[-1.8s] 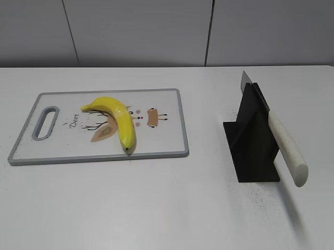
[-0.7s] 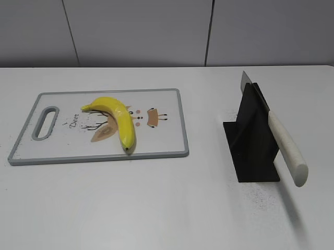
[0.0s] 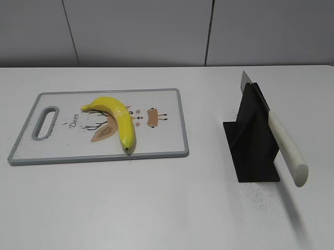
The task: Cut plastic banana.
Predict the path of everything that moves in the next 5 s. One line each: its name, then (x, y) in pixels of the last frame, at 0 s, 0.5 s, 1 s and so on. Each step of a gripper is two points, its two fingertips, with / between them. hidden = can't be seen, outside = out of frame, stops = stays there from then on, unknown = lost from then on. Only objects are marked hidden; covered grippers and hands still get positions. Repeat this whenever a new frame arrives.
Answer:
knife with white handle: (276, 128) (276, 128) (276, 128) (276, 128) (276, 128) (276, 128) (278, 126) (294, 101) (285, 48) (233, 44) (177, 45)
robot's right gripper: outside outside outside (301, 115)/outside (268, 154)/(302, 155) (271, 157)/(284, 159) (273, 153)/(286, 154) (291, 127)/(305, 129) (296, 78)/(308, 77) (252, 49)/(260, 45) (218, 60)/(219, 54)

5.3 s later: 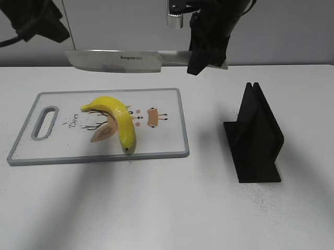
knife with white handle: (142, 60) (140, 67) (142, 71) (142, 86) (142, 101) (141, 76) (139, 59) (142, 47) (166, 22) (211, 28) (246, 66)
robot's left gripper: (51, 13)/(59, 38) (88, 53)/(88, 74) (95, 75)/(95, 75) (106, 114)/(106, 114) (102, 106)/(103, 107) (89, 68)/(89, 68) (91, 51)/(95, 76) outside/(77, 23) outside outside outside
robot's right gripper: (192, 71)/(192, 65) (181, 75)/(180, 69) (181, 76)/(181, 69) (183, 114)/(182, 108) (182, 110)/(181, 105) (181, 73)/(180, 66) (181, 70)/(181, 64) (181, 66)/(182, 60) (191, 31)/(196, 26) (217, 32)/(227, 30) (252, 89)/(262, 87)

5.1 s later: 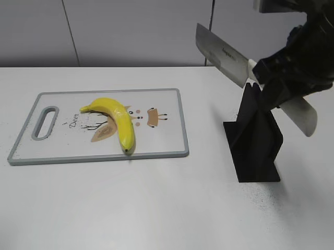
knife with white handle: (254, 78) (279, 76) (297, 83) (290, 98) (283, 105) (278, 117) (276, 126) stops
robot's right gripper: (259, 100)/(270, 98) (271, 115)/(283, 115) (300, 108)/(314, 109) (296, 123)/(309, 125) (279, 135)/(291, 135) (275, 142)/(287, 143) (260, 148)/(299, 151) (270, 91)/(313, 91) outside outside outside

